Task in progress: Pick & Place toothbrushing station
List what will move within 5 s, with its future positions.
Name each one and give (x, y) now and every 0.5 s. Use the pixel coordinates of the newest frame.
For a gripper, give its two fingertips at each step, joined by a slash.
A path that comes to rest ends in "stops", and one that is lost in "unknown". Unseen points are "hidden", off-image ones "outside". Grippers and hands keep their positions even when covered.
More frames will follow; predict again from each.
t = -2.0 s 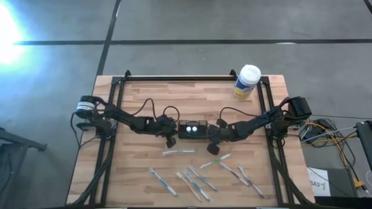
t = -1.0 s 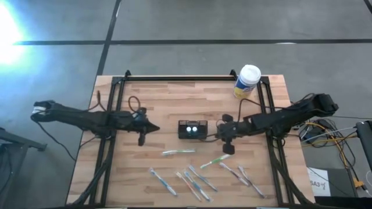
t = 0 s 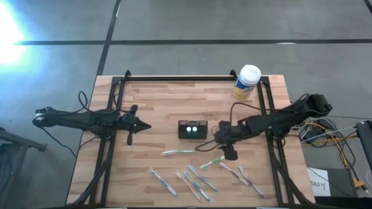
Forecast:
green and white toothbrush: (215, 161) (215, 161) (215, 161) (212, 154) (209, 139) (205, 121) (204, 121) (203, 121) stops
robot's right gripper: (217, 150)/(216, 144) (215, 164)/(212, 158) (212, 165)/(211, 161) (209, 157)/(209, 157) (204, 139)/(204, 139) (203, 119)/(203, 119) (205, 116)/(205, 116) (201, 118)/(201, 118) (199, 121)/(199, 121) (201, 122)/(201, 119) (202, 118)/(202, 113)

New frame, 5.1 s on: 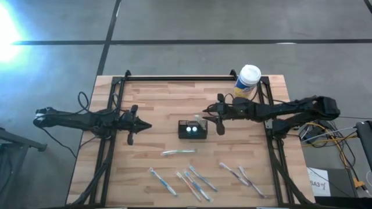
green and white toothbrush: (179, 152) (179, 152) (179, 152) (179, 152) hidden hidden hidden (171, 149) (180, 136) (183, 130) (183, 127)
robot's left gripper: (151, 126)/(151, 126) (151, 126)/(151, 126) (151, 126)/(151, 126) (151, 123)/(151, 124) (151, 121)/(151, 122) (151, 121)/(151, 122) (152, 122)/(152, 123) (152, 124)/(152, 125) (153, 125)/(153, 125) (162, 126)/(162, 129) (175, 117)/(177, 128)
robot's right gripper: (202, 118)/(203, 112) (202, 127)/(202, 121) (188, 143)/(188, 139) (175, 154)/(175, 151) (171, 155)/(169, 150) (174, 154)/(173, 152) (166, 153)/(166, 153) (163, 149)/(163, 148) (176, 134)/(176, 133) (176, 126)/(176, 126) (176, 122)/(176, 121)

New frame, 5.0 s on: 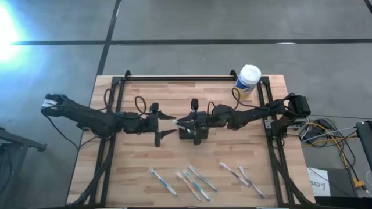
green and white toothbrush: (183, 127) (183, 125) (183, 125) (172, 122) (161, 119) (164, 119) (173, 120) (181, 121) (184, 122) (182, 124) (181, 125)
robot's left gripper: (175, 117)/(177, 128) (178, 112)/(181, 121) (180, 119)/(180, 120) (173, 117)/(173, 117) (160, 119)/(160, 120) (169, 115)/(170, 115) (180, 117)/(180, 117) (184, 119)/(184, 120) (186, 121)/(186, 121) (186, 121)/(187, 124) (180, 115)/(181, 125)
robot's right gripper: (176, 122)/(176, 121) (176, 119)/(176, 119) (175, 119)/(175, 119) (182, 119)/(182, 115) (210, 120)/(210, 119) (219, 125)/(219, 125) stops

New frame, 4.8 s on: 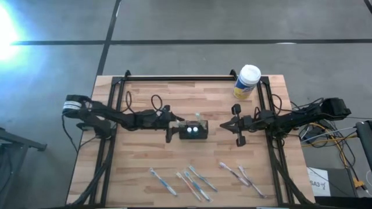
robot's left gripper: (185, 119)/(186, 127) (162, 110)/(163, 120) (151, 117)/(151, 117) (149, 118)/(149, 118) (147, 117)/(147, 118) (147, 119)/(147, 119) stops
robot's right gripper: (220, 126)/(220, 126) (220, 126)/(220, 126) (220, 126)/(220, 126) (221, 123)/(221, 123) (232, 117)/(231, 117) (235, 118)/(235, 118) (232, 118)/(232, 118) (232, 119)/(232, 118) (229, 115)/(229, 115) (223, 120)/(223, 120) (218, 132)/(218, 132)

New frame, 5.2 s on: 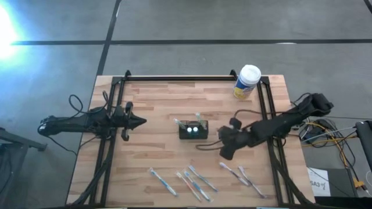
purple and white toothbrush: (234, 174) (234, 174) (234, 174) (234, 174) (234, 174) hidden (219, 163) (215, 159) (216, 140) (211, 124) (202, 127)
purple and white toothbrush: (251, 182) (251, 182) (251, 182) (251, 183) (252, 183) (263, 164) stops
robot's right gripper: (219, 139)/(219, 139) (215, 164)/(216, 158) (227, 175)/(230, 168) (230, 173)/(233, 167) (229, 171)/(231, 168) (223, 165)/(223, 165) (215, 163)/(215, 163) (207, 157)/(207, 157) (209, 134)/(209, 134) (210, 120)/(210, 120) (200, 123)/(200, 123)

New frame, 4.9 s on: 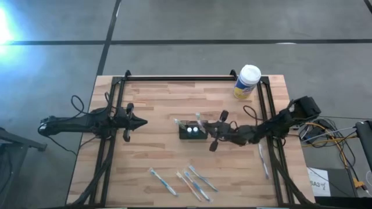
robot's right gripper: (201, 123)/(201, 123) (199, 125)/(199, 125) (199, 125)/(199, 125) (197, 128)/(199, 126) (198, 130)/(201, 124) (224, 136)/(227, 131) (250, 155)/(254, 151) (257, 164)/(262, 159) (257, 165)/(261, 161) (260, 158)/(262, 156) (264, 161)/(269, 158)

